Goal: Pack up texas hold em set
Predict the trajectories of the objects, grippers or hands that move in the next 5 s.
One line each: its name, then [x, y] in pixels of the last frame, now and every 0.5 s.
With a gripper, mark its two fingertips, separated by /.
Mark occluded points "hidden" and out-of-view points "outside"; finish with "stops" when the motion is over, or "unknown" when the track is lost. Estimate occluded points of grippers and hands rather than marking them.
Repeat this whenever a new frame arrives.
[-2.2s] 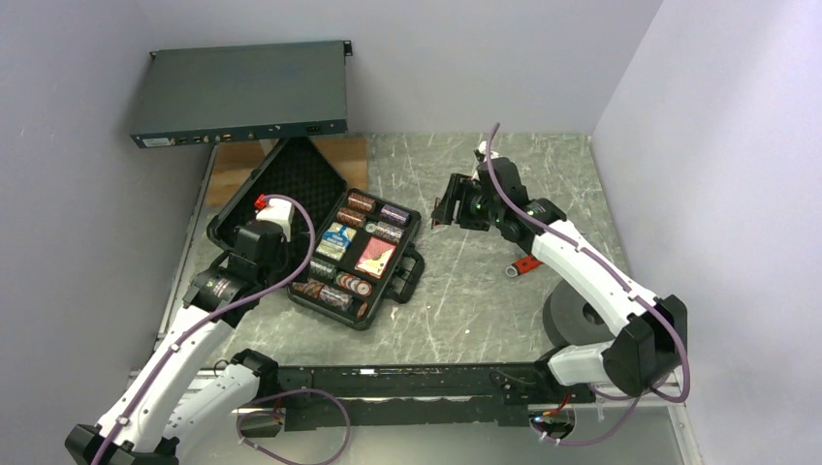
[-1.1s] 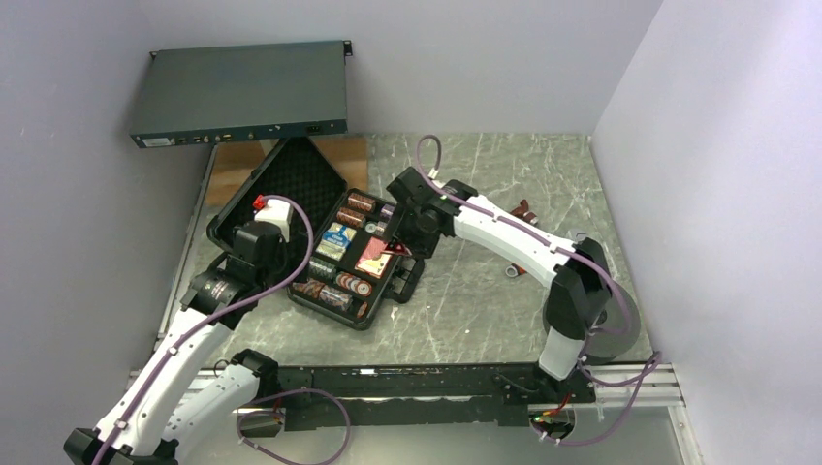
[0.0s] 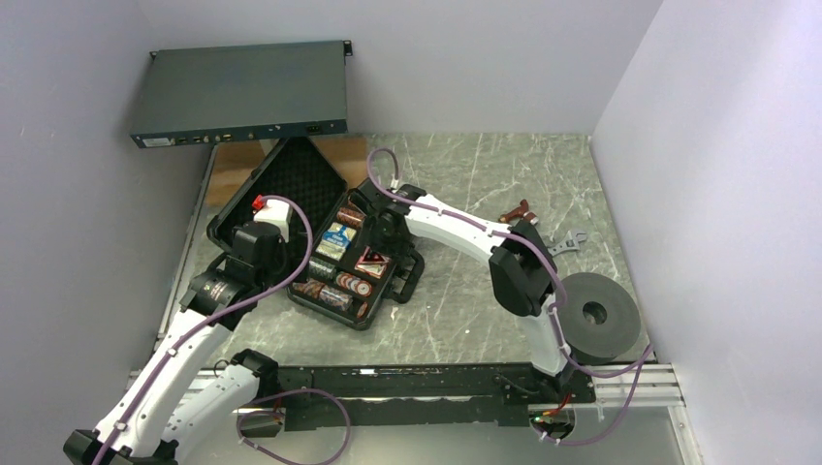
robot's left gripper: [261, 257]/[302, 261] [261, 257]/[302, 261] [261, 257]/[302, 261] [261, 257]/[302, 261] [261, 257]/[302, 261] [254, 255]/[296, 257] [233, 227]/[278, 227] [192, 197]/[240, 189] [168, 202]/[197, 183] [186, 207]/[202, 190] [195, 212]/[208, 197]
robot's right gripper: [366, 254]/[389, 261] [358, 252]/[390, 261] [359, 252]/[393, 261] [366, 236]/[402, 239] [394, 215]/[427, 217] [402, 220]/[432, 224] [423, 256]/[451, 260] [426, 254]/[455, 257] [429, 263]/[457, 266] stops

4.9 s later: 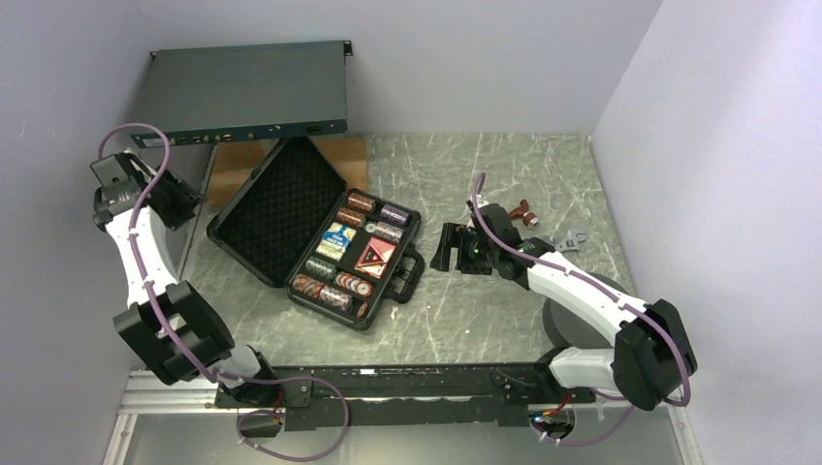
black poker case with hinged lid: [317, 234] [317, 234] [318, 233] [322, 232] [330, 234] [340, 238] [347, 243] [350, 248] [352, 252] stops
robot's left gripper: [193, 212]/[206, 198] [213, 211]/[228, 197] [221, 204]/[237, 192] [227, 203]/[244, 192] [240, 213]/[257, 203] [259, 225]/[277, 216] [271, 234]/[289, 226] [284, 251]/[304, 244] [291, 256]/[311, 250] [301, 257]/[322, 253] [353, 258]/[356, 259]
robot's right gripper: [432, 263]/[461, 266] [433, 264]/[461, 266] [433, 264]/[462, 266] [400, 263]/[418, 260] [376, 260]/[379, 261] [328, 221]/[335, 222] [331, 229]/[337, 231] [354, 242]/[361, 244] [382, 255]/[390, 256] [395, 248]/[404, 248] [413, 241]/[438, 245]

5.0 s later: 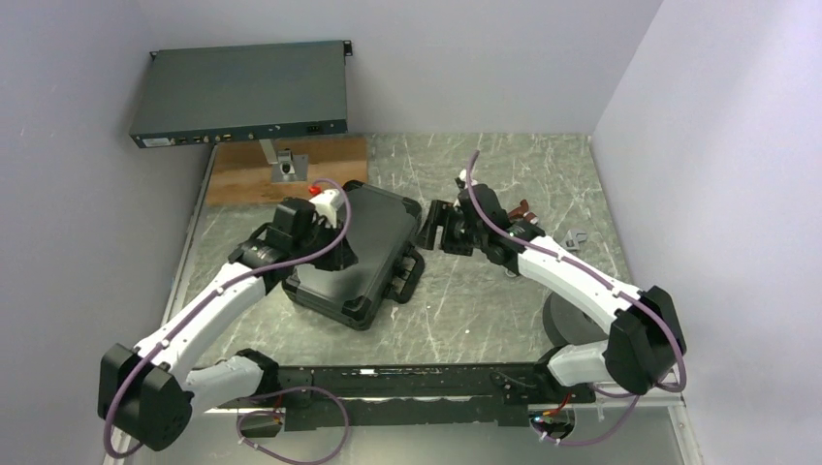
robot's left gripper: [353, 258]/[357, 259] [369, 270]/[369, 270] [371, 269]/[371, 269] [370, 271]/[370, 271] [372, 268]/[372, 268] stops
robot's right gripper: [414, 242]/[439, 245] [427, 262]/[448, 265] [424, 268]/[443, 271] [426, 276]/[438, 278] [429, 285]/[434, 285] [424, 291]/[428, 291] [418, 284]/[421, 285] [418, 281]/[420, 282] [417, 278]/[419, 279] [415, 278]/[418, 279] [409, 271]/[412, 271]

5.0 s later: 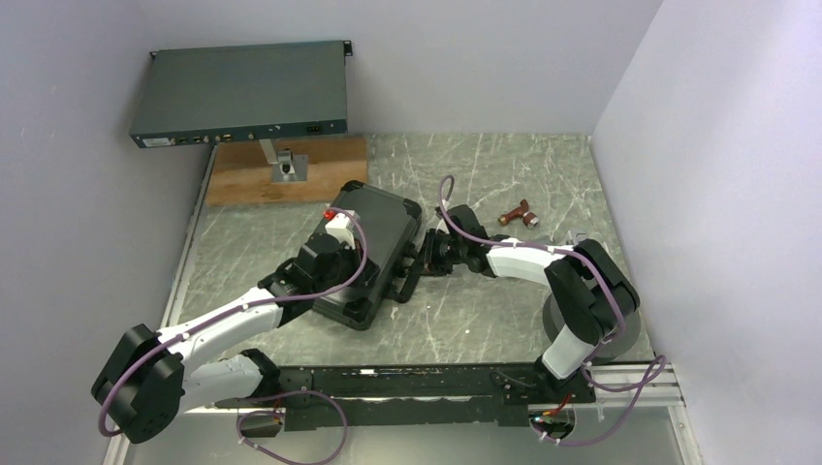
robot's left gripper: [378, 269]/[378, 269] [378, 269]/[378, 269] [378, 269]/[378, 269] [378, 269]/[378, 269] [372, 278]/[372, 278] [368, 282]/[368, 282] [342, 280]/[372, 285] [290, 255]/[330, 261] [240, 262]/[285, 262] [233, 264]/[279, 261] [233, 264]/[278, 261]
robot's right gripper: [409, 271]/[411, 271] [406, 269]/[408, 269] [401, 264]/[403, 265] [401, 266]/[403, 267] [400, 273]/[402, 274] [399, 275]/[402, 276] [396, 252]/[423, 254] [421, 232]/[454, 233] [445, 239]/[478, 239] [461, 250]/[493, 251] [462, 252]/[494, 252]

